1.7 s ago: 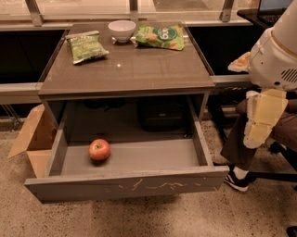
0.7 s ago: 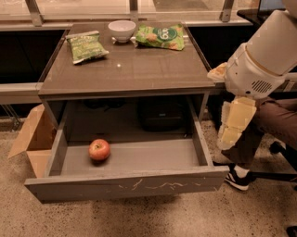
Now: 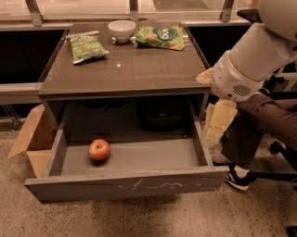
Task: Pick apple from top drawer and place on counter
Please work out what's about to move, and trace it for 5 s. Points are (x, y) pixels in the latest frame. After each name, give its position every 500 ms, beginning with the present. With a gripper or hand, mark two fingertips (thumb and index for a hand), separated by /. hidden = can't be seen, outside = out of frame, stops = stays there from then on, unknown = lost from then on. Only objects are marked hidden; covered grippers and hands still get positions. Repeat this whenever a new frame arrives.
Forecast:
robot gripper: (207, 145)/(197, 79) (182, 147)/(175, 88) (159, 151)/(154, 97) (145, 155)/(140, 102) (141, 155)/(136, 104) (129, 158)/(125, 109) (119, 160)/(116, 112) (113, 162)/(110, 116) (109, 165)/(105, 119) (107, 167)/(102, 121) (105, 168)/(99, 122)

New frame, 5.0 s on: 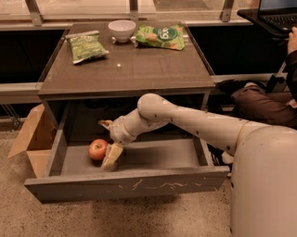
red apple: (99, 150) (99, 149) (102, 143) (106, 135) (113, 129) (113, 126) (116, 114) (121, 96) (125, 84) (127, 74) (130, 62)
robot gripper: (105, 168)/(99, 122) (97, 162)/(94, 133) (98, 155)/(95, 131) (103, 148)/(99, 124) (111, 142)/(104, 117) (110, 140)/(103, 114) (113, 129)/(106, 101) (118, 112)/(112, 81) (120, 100)/(116, 70) (122, 89)/(119, 61) (125, 75)/(125, 49)
human hand: (295, 32)/(294, 27) (260, 74)/(253, 77) (248, 88)/(239, 93) (248, 87)/(239, 92) (249, 87)/(239, 93) (252, 79)/(243, 83) (267, 45)/(259, 48) (283, 14)/(275, 16) stops

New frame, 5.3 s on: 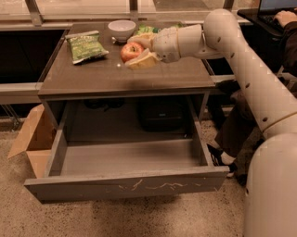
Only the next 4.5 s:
red apple: (132, 53) (136, 52) (138, 55) (139, 57) (139, 59) (140, 61) (141, 62) (140, 62) (142, 63) (143, 64)
robot gripper: (126, 65)/(128, 41) (128, 62)/(134, 40) (129, 62)/(136, 44) (130, 65)/(137, 47) (131, 66)/(138, 49) (131, 68)/(139, 50) (132, 69)/(139, 51) (131, 70)/(140, 50) (132, 74)/(144, 48) (132, 76)/(146, 46)

